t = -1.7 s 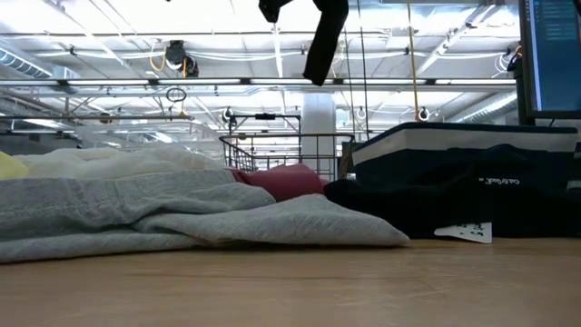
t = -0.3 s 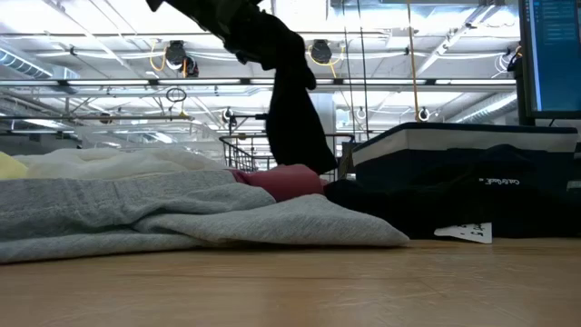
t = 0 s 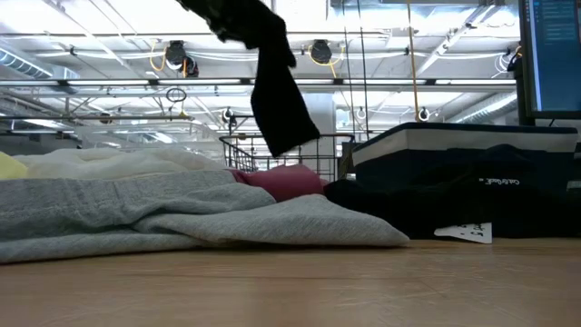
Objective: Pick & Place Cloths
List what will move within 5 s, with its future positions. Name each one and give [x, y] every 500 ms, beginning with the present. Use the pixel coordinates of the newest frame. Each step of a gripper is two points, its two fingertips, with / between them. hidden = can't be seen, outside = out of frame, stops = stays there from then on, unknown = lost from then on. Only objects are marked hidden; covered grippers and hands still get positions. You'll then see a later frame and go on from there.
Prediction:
black sock: [281, 94] [237, 60] [197, 67] [178, 86] [163, 107] [158, 125] [159, 136] [162, 145] [167, 149] [175, 151] [185, 153]
robot's left gripper: [278, 46]/[278, 46] [231, 14]/[231, 14] [195, 28]/[196, 29] [178, 59]/[178, 59] [174, 77]/[175, 78] [173, 115]/[173, 116] [165, 136]/[165, 136] [162, 148]/[163, 149] [163, 154]/[165, 155] [161, 153]/[170, 156] [156, 132]/[172, 135]
robot's right gripper: outside outside outside outside/[393, 1] stops

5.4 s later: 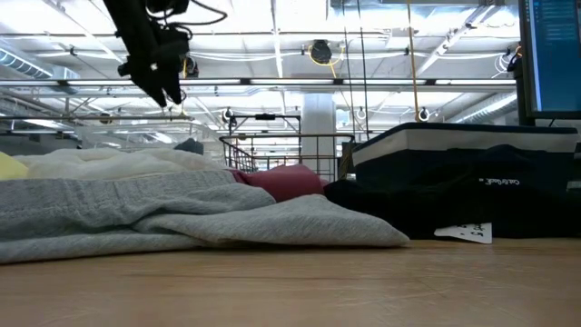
black garment with white tag: [461, 206] [461, 206] [461, 206] [461, 206] [461, 206] [461, 206] [461, 206] [461, 206] [464, 207] [467, 208] [455, 155]
robot's left gripper: [167, 107]/[180, 105] [200, 80]/[205, 74] [215, 56]/[218, 45] [222, 80]/[223, 72] [216, 97]/[215, 88] [188, 82]/[183, 67] [183, 80]/[175, 63] [184, 80]/[176, 63] [185, 77]/[178, 59] [191, 43]/[178, 17] [195, 14]/outside
robot's right gripper: outside/[393, 1] outside/[394, 3] [418, 9]/[398, 17] [448, 39]/[417, 49] [449, 117]/[423, 112] [461, 162]/[432, 152] [483, 185]/[450, 172] [463, 194]/[440, 181] [480, 223]/[469, 215] [471, 216]/[470, 216] [435, 142]/[435, 142]

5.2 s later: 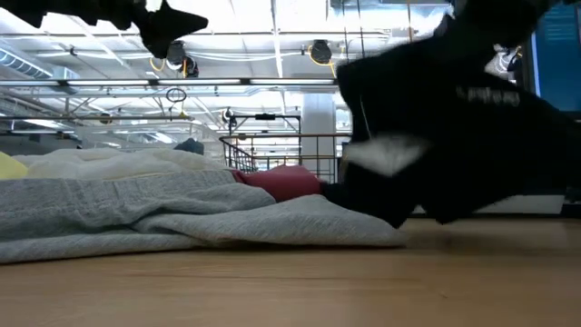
black garment with white tag: [450, 134] [393, 33] [342, 8] [336, 21] [325, 22] [313, 23] [310, 25] [313, 39] [317, 50] [315, 44] [295, 59]
robot's left gripper: [207, 22]/outside [233, 25]/outside [247, 5]/outside outside [280, 3]/outside outside outside outside [321, 9]/[321, 9] [327, 10]/[327, 10] [303, 43]/[303, 43]
robot's right gripper: [420, 84]/[420, 85] outside outside outside outside outside outside outside outside outside outside

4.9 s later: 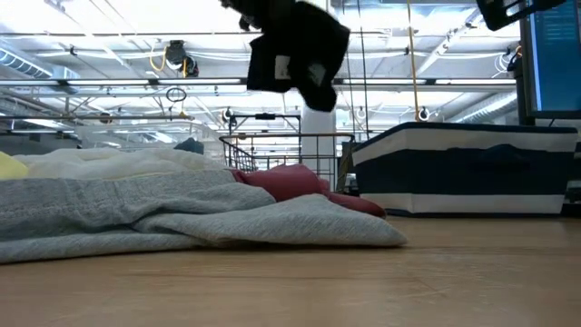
black garment with white tag: [299, 55] [282, 77] [281, 93] [297, 139] [293, 161] [294, 166] [298, 176] stops
robot's left gripper: [308, 33]/[308, 33] [289, 63]/[289, 63] [290, 78]/[290, 78] [308, 123]/[308, 123] [301, 151]/[301, 151] [297, 154]/[302, 156] [282, 136]/[295, 139] [272, 64]/[284, 60] [252, 54]/[260, 48] [256, 46]/[262, 39] [251, 63]/[256, 55]

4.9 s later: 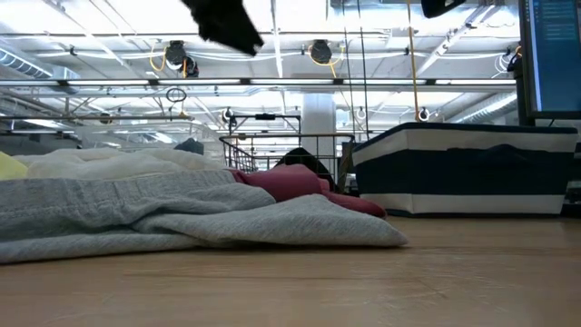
maroon cloth: [300, 193] [300, 193] [300, 193] [301, 194] [305, 197] [309, 197] [301, 178] [285, 99] [269, 15] [278, 6] [288, 2]
robot's left gripper: [258, 53]/[263, 45] [233, 73]/[235, 63] [202, 80]/[199, 68] [195, 79]/[190, 67] [194, 77]/[187, 64] [194, 77]/[187, 64] [195, 72]/[187, 58] [197, 51]/[187, 31] [220, 10]/outside outside outside
robot's right gripper: outside [375, 50]/[359, 62] [339, 59]/[325, 72] [291, 145]/[289, 146] [292, 221]/[292, 209] [302, 241]/[302, 235] [290, 203]/[291, 203] [287, 71]/[287, 73] outside outside outside

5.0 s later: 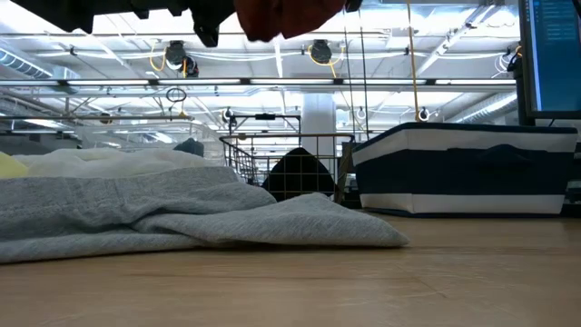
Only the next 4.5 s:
maroon cloth: [289, 2] [291, 4] [292, 7] [292, 9] [292, 12] [297, 44] [301, 91] [296, 117] [294, 139] [297, 151]
robot's left gripper: outside outside outside outside outside [286, 13]/[286, 13] [299, 71]/[299, 71] [294, 99]/[294, 99] [290, 124]/[290, 124] [290, 152]/[290, 152]
robot's right gripper: outside outside outside/[299, 0] [349, 14]/[337, 38] [431, 36]/[403, 62] [504, 44]/[453, 75] [512, 50]/[465, 73] [525, 17]/[483, 41] [534, 36]/[492, 56] [532, 22]/[490, 46]

